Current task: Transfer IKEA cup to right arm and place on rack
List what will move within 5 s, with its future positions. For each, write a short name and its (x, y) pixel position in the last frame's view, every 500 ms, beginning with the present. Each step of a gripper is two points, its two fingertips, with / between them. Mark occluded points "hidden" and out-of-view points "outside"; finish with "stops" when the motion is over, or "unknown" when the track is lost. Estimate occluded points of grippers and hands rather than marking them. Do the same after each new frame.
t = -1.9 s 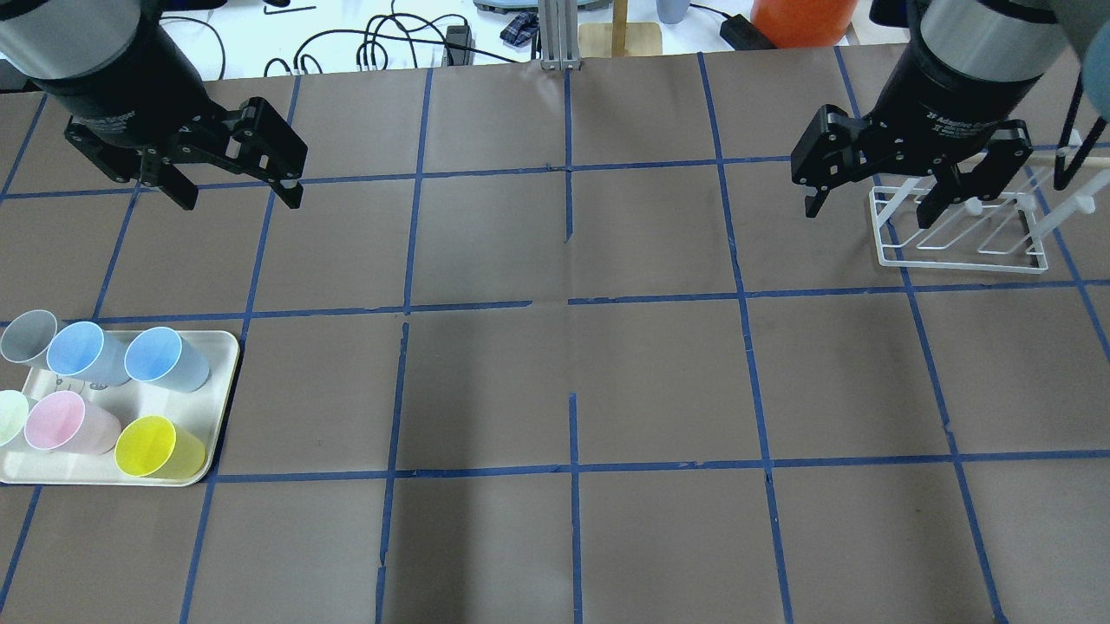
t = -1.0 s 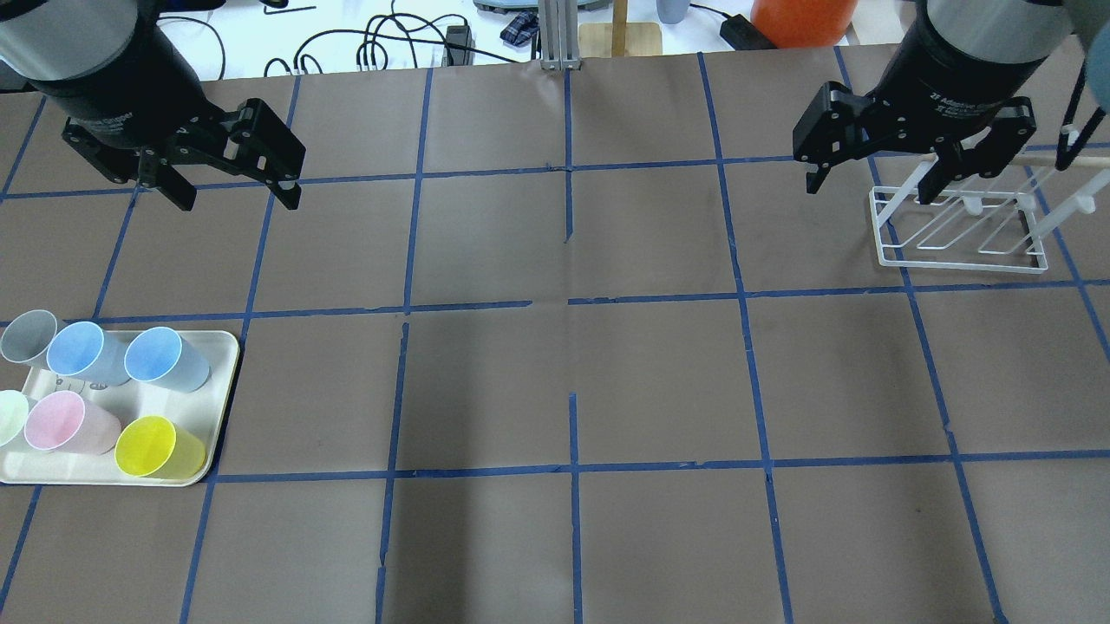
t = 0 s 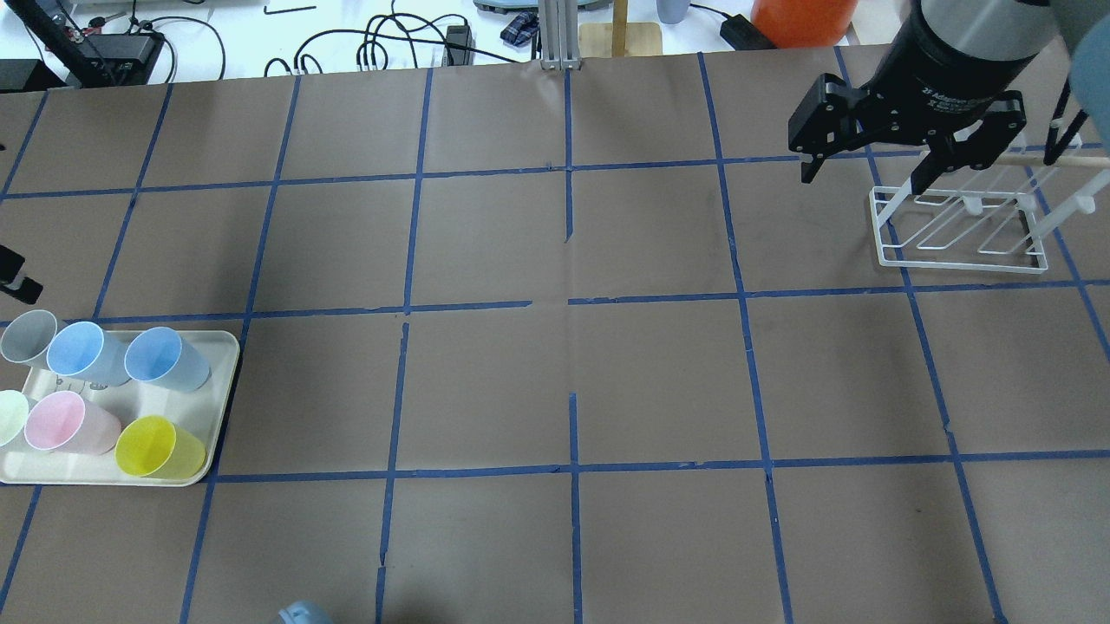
white plastic cup: (17, 425) (17, 425) (17, 425) (17, 425) (17, 425) (17, 426) (15, 429) (10, 433) (0, 423) hidden (63, 242)
robot's left gripper: outside/(30, 298) outside outside outside outside/(8, 434) outside/(10, 449) outside/(7, 449) outside outside outside (68, 243)/(69, 243)
robot's right gripper: (810, 177)/(910, 188) (808, 185)/(908, 196) (809, 195)/(909, 206) (808, 200)/(908, 211) (808, 201)/(907, 212) (808, 200)/(907, 211) (806, 199)/(906, 210) (762, 190)/(853, 219) (699, 167)/(773, 224) (628, 117)/(679, 204) (583, 83)/(612, 184)

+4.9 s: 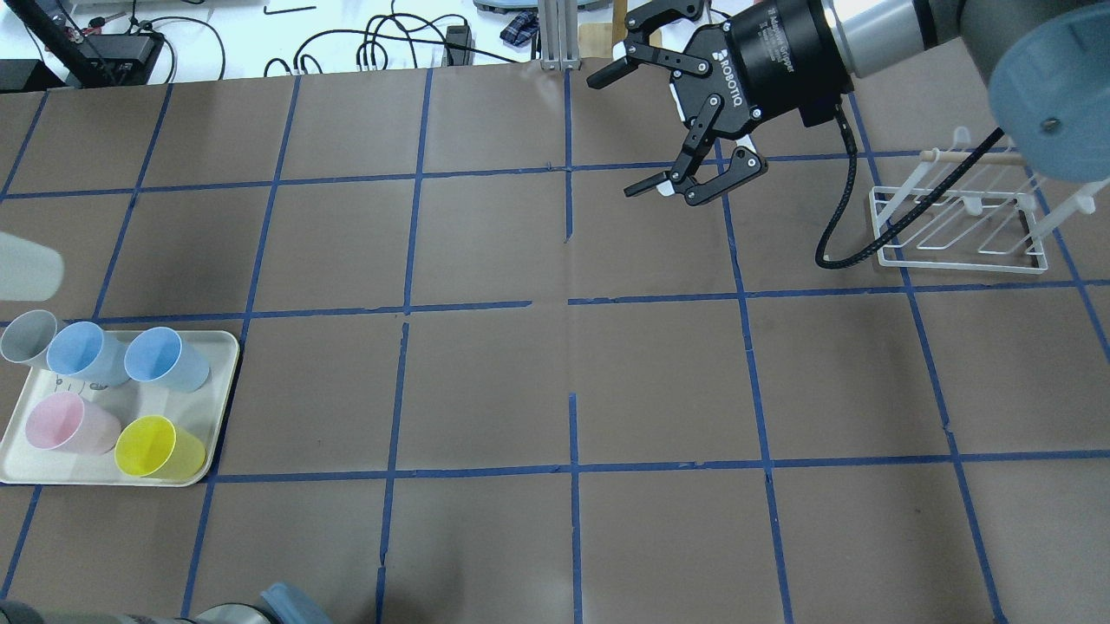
white plastic cup: (17, 267) (175, 180) (297, 100) (373, 48) (431, 33) (445, 38) stops
robot's left gripper: outside/(0, 270) (211, 192)/(212, 192) (314, 117)/(314, 115) (403, 72)/(403, 69) (448, 65)/(448, 62) (464, 73)/(464, 70) stops
robot's right gripper: (595, 93)/(629, 190) (560, 73)/(574, 177) (552, 61)/(552, 164) (551, 51)/(550, 149) (549, 41)/(547, 136) (548, 14)/(544, 107) (539, 11)/(535, 102) outside/(499, 82) outside/(483, 82) (477, 3)/(477, 81) (469, 1)/(468, 65)

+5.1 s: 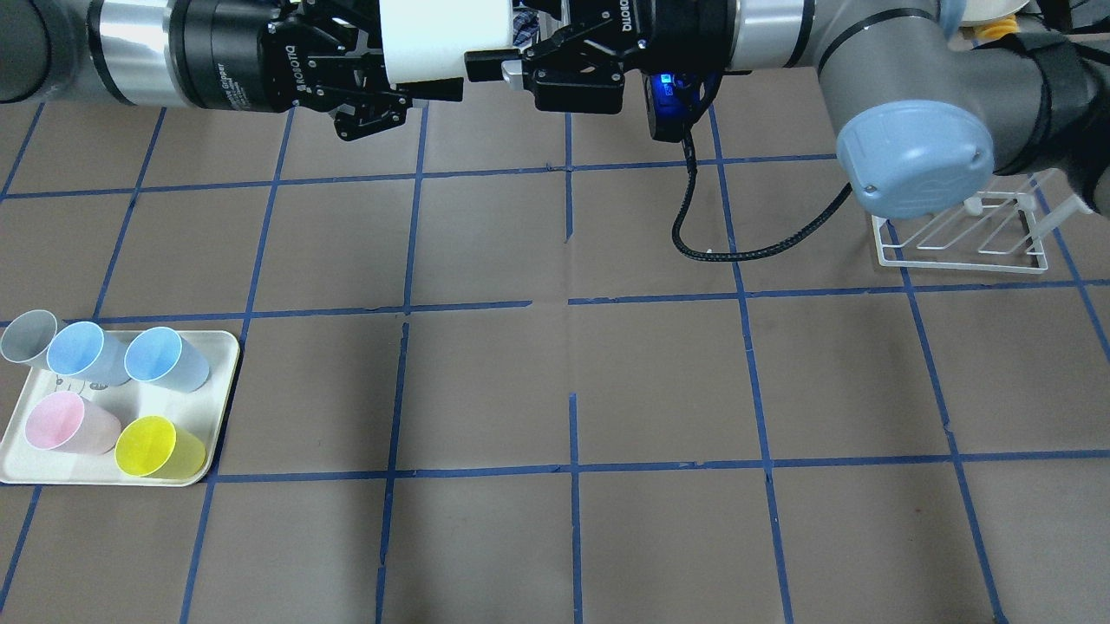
white plastic cup: (446, 35) (466, 23) (498, 9) (544, 0) (569, 38) (573, 115) (675, 148) (772, 155) (859, 112) (941, 73) (973, 61)
robot's left gripper: (466, 85)/(466, 54) (451, 109)/(449, 19) (431, 96)/outside (373, 79)/outside (301, 160)/(323, 91) (254, 208)/(320, 188) (251, 185)/(346, 186) (235, 140)/(325, 134) (272, 147)/(355, 129) (263, 170)/(349, 156) (249, 167)/(338, 153)
robot's right gripper: outside/(469, 64) outside/(482, 55) outside/(522, 23) outside/(564, 9) outside/(587, 64) (588, 73)/(601, 140) (657, 148)/(697, 195) (760, 135)/(811, 167) (857, 84)/(914, 112) (925, 51)/(982, 75) (962, 34)/(1017, 54)

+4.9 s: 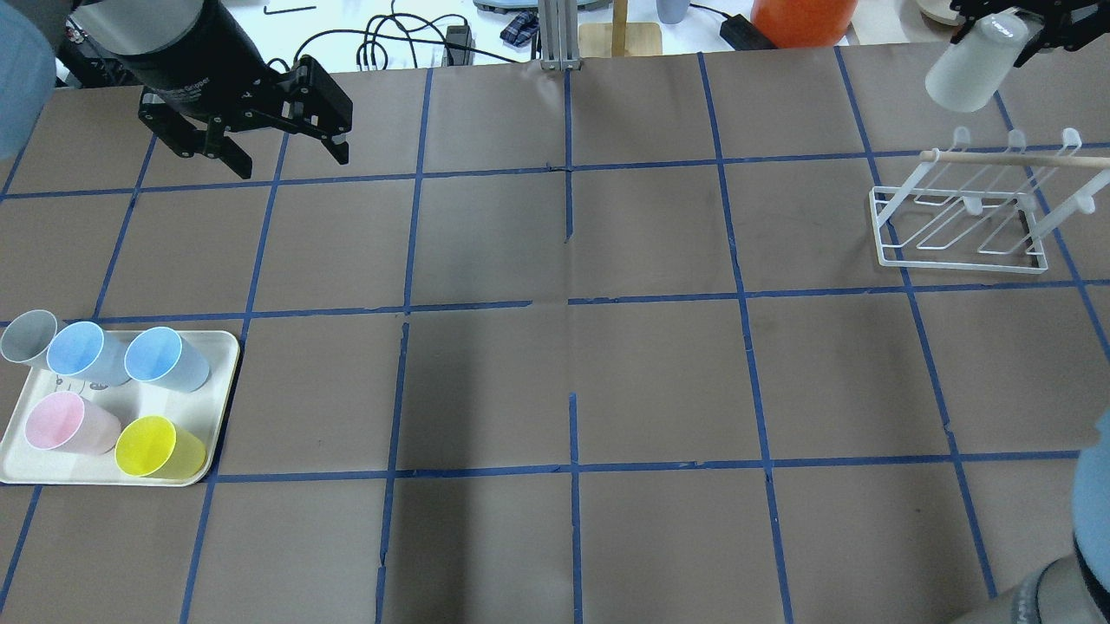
white plastic cup: (975, 62) (968, 56) (962, 59) (969, 66) (971, 74) (966, 85) (963, 93) (964, 88) (965, 84) (964, 86) (956, 106)
robot's left gripper: (254, 171)/(342, 157) (245, 153)/(334, 138) stops
robot's right gripper: (959, 41)/(1014, 62) (959, 25)/(1012, 44) (947, 42)/(998, 59) (959, 47)/(1008, 65) (957, 57)/(1006, 75) (954, 67)/(1003, 85) (949, 78)/(998, 96) (948, 83)/(996, 100) (956, 64)/(1006, 81) (950, 67)/(999, 85) (942, 90)/(990, 107)

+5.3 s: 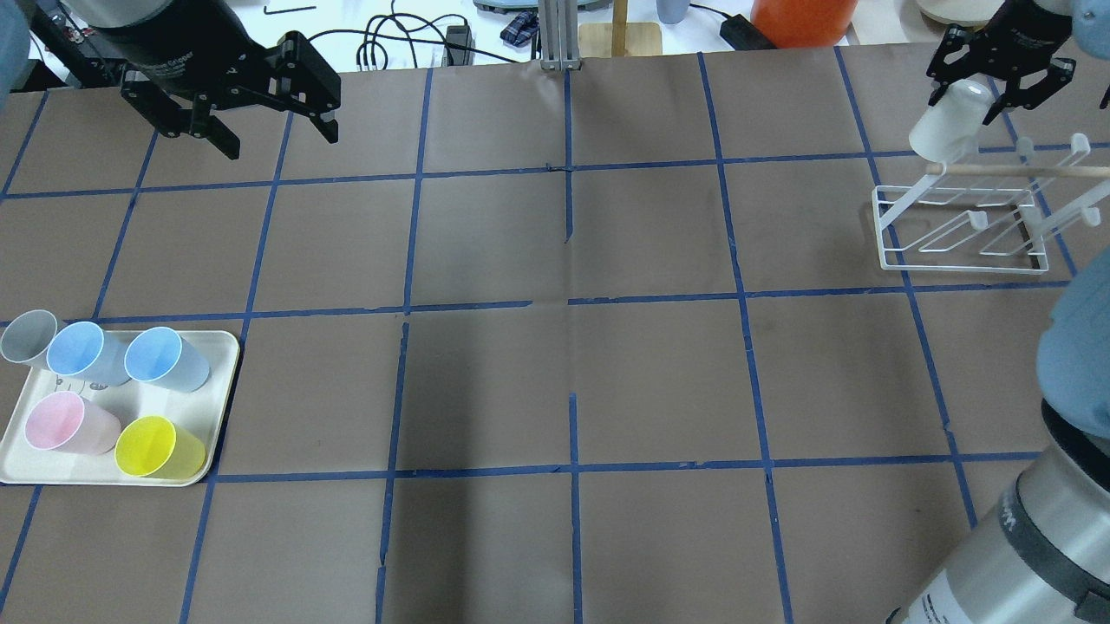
white plastic cup: (952, 120) (965, 90) (977, 60) (974, 69) (966, 88) (958, 107) (954, 121) (952, 132) (949, 144) (946, 153) (943, 158)
robot's right gripper: (936, 104)/(985, 121) (947, 83)/(997, 100) (966, 35)/(1018, 52) (960, 57)/(1011, 74) (954, 70)/(1005, 86) (945, 86)/(995, 103) (940, 100)/(989, 116) (938, 97)/(994, 115) (939, 86)/(1009, 109) (951, 75)/(1025, 96) (938, 74)/(1014, 95)

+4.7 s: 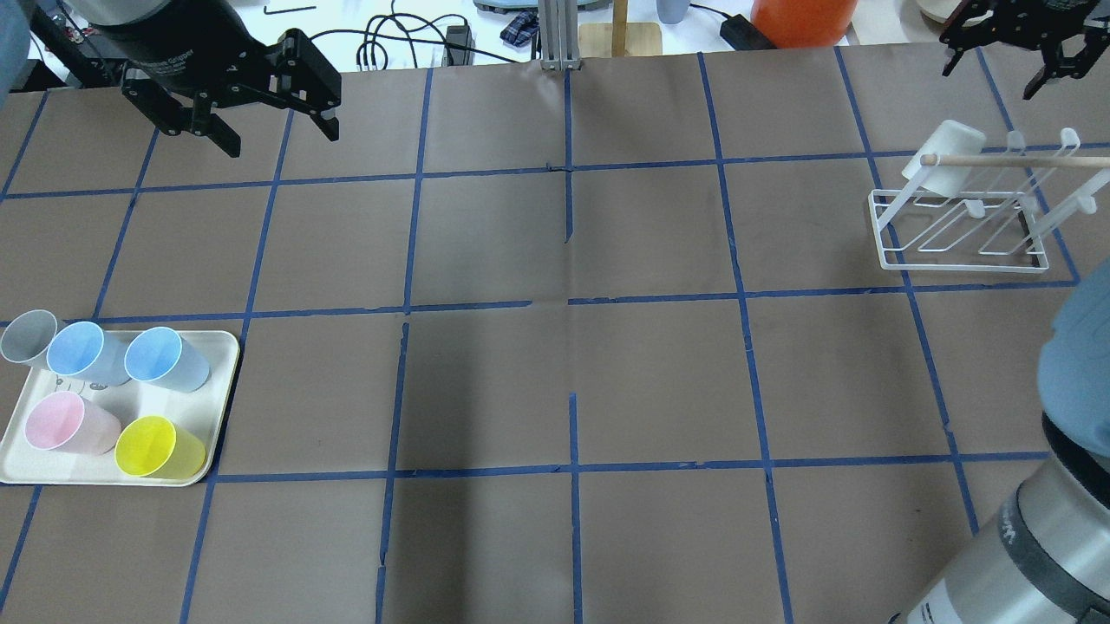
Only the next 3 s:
robot's right gripper: (950, 75)/(1024, 96) (926, 69)/(1004, 88) (912, 68)/(995, 87) (876, 68)/(968, 84) (857, 100)/(959, 115) (859, 179)/(968, 200) (833, 208)/(941, 226)

